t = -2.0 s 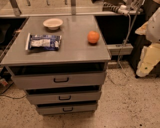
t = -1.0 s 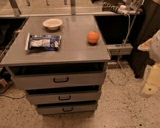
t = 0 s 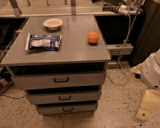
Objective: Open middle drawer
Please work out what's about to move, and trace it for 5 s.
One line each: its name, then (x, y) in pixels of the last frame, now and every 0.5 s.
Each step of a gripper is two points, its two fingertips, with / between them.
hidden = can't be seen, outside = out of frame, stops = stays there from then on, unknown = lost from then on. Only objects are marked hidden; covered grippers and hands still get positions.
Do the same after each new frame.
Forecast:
robot gripper: (131, 70)/(138, 121) (119, 87)/(125, 127) (112, 98)/(118, 127) (99, 101)/(101, 127) (83, 101)/(82, 127) (81, 102)/(79, 127) (76, 106)/(72, 127) (71, 108)/(66, 127) (69, 107)/(64, 127) (68, 105)/(62, 127) (67, 103)/(60, 127)

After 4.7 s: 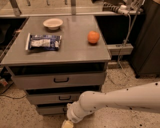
robot gripper: (68, 105)/(61, 127) (66, 103)/(60, 127) (65, 101)/(58, 127) (64, 99)/(56, 126) (62, 98)/(54, 124) (61, 97)/(53, 123) (61, 97)/(54, 122) (62, 96)/(56, 122) (62, 97)/(56, 123) (65, 100)/(59, 125) (68, 104)/(62, 127)

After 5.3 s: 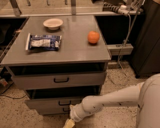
robot gripper: (70, 106)/(64, 127) (71, 101)/(63, 127) (72, 98)/(64, 125) (71, 95)/(64, 121) (71, 92)/(65, 117) (71, 91)/(64, 116) (72, 90)/(65, 115) (71, 90)/(65, 115) (71, 88)/(64, 113) (70, 89)/(64, 114) (70, 90)/(64, 116)

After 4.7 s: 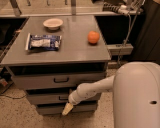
grey drawer with black handle: (64, 96) (64, 97) (64, 98) (64, 99) (64, 100) (64, 100) (64, 100) (64, 100) (64, 100) (64, 101) (64, 103)
robot gripper: (70, 89)/(64, 115) (70, 91)/(64, 116) (71, 92)/(63, 118) (71, 95)/(63, 121) (71, 96)/(63, 122) (71, 94)/(63, 119) (71, 94)/(63, 119) (71, 94)/(63, 120) (72, 96)/(65, 122) (75, 98)/(68, 126) (78, 102)/(72, 127)

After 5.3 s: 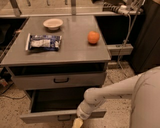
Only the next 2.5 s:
grey drawer with black handle: (64, 105) (64, 105) (64, 105) (64, 107) (64, 109) (64, 113)
robot gripper: (80, 105)/(74, 127) (79, 104)/(72, 127) (80, 104)/(73, 127) (81, 106)/(75, 127) (82, 109)/(77, 127) (87, 117)/(82, 127)

